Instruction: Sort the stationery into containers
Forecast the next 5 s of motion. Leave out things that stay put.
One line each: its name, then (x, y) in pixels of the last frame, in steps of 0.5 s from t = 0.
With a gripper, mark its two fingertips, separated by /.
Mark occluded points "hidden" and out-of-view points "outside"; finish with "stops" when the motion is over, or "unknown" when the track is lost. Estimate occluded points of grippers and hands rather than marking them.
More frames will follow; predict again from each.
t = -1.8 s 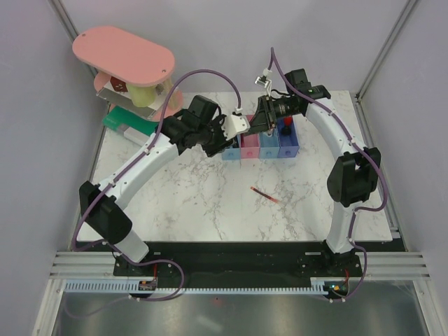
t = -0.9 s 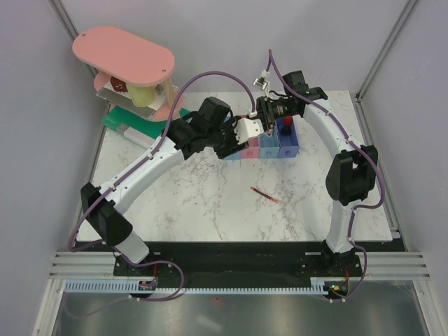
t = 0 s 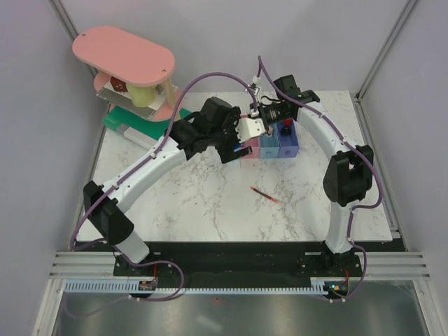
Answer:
small blue stamp: hidden (277, 127) (282, 130) (287, 133) (287, 134) (287, 138) (288, 139) stops
robot's left gripper: (231, 128)/(239, 153) (220, 140)/(228, 165) (220, 140)/(228, 165) (220, 141)/(228, 166) (221, 141)/(228, 166) (221, 141)/(228, 166) (222, 141)/(229, 166) (222, 142)/(229, 166) (222, 142)/(229, 166) (216, 153)/(223, 177) (200, 159)/(212, 179)
robot's right gripper: (238, 140)/(238, 139) (264, 124)/(266, 123) (284, 128)/(287, 127) (289, 133)/(292, 131) (287, 136)/(294, 132) (287, 112)/(294, 107) (285, 117)/(291, 113) (282, 127)/(288, 124) (284, 118)/(291, 113) (287, 160)/(295, 146) (277, 200)/(280, 185)

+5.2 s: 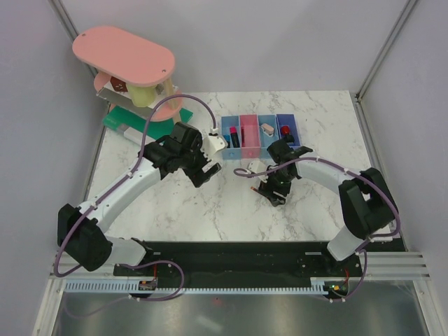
red pen: (265, 195) (263, 191) (255, 184) (239, 140) (242, 124) (247, 127) (249, 131) (250, 135) stops
robot's left gripper: (196, 159)/(208, 179) (195, 156)/(208, 176) (192, 149)/(205, 170) (190, 147)/(203, 169) (189, 145)/(202, 167) (189, 141)/(203, 164) (190, 142)/(204, 164) (196, 140)/(209, 161) (201, 126)/(217, 139) (207, 128)/(223, 140) (207, 131)/(224, 142)
robot's right gripper: (274, 205)/(277, 191) (274, 194)/(274, 194) (265, 191)/(265, 191) (242, 146)/(242, 146) (246, 128)/(246, 128) (251, 134)/(251, 134) (250, 137)/(255, 136) (264, 114)/(273, 109) (291, 121)/(301, 118) (281, 130)/(281, 130) (277, 131)/(277, 131)

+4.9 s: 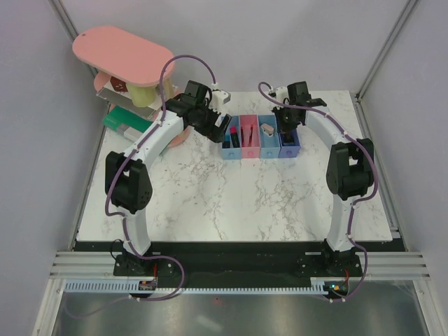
red pen: (251, 135) (251, 135) (251, 135) (251, 135) (251, 135) (251, 135) (251, 135) (251, 135) (250, 135) (246, 136) (237, 137)
small blue stamp: (288, 142) (288, 142) (288, 142) (288, 142) (288, 142) (288, 142) (288, 142) (288, 142) (288, 142) (283, 142) (274, 144)
red and black stamp: (287, 134) (287, 134) (287, 134) (287, 134) (287, 134) (287, 134) (287, 134) (287, 134) (287, 134) (283, 135) (273, 136)
blue and pink four-bin organizer: (260, 137) (260, 137) (260, 137) (260, 137) (260, 137) (260, 137) (260, 137) (260, 137) (260, 137) (254, 137) (244, 139)
robot's left gripper: (207, 129)/(224, 140) (207, 133)/(223, 144) (207, 134)/(223, 145) (207, 135)/(223, 146) (207, 136)/(223, 147) (207, 135)/(223, 146) (203, 131)/(220, 143) (198, 132)/(215, 145) (193, 130)/(211, 143) stops
robot's right gripper: (279, 131)/(279, 131) (277, 132)/(277, 132) (277, 130)/(277, 130) (278, 129)/(278, 129) (278, 131)/(278, 131) (277, 131)/(277, 131) (282, 124)/(282, 124) (306, 124)/(306, 124) (301, 133)/(301, 133) (292, 135)/(292, 135) (284, 138)/(284, 138)

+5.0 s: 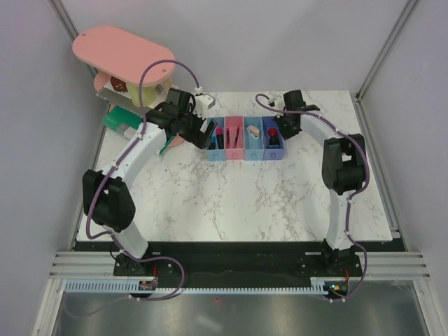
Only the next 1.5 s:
robot's left gripper: (191, 131)/(209, 143) (189, 130)/(207, 142) (170, 116)/(192, 133) (159, 142)/(181, 158)
robot's right gripper: (284, 138)/(284, 138) (290, 133)/(290, 133) (297, 124)/(318, 111) (306, 142)/(329, 126)

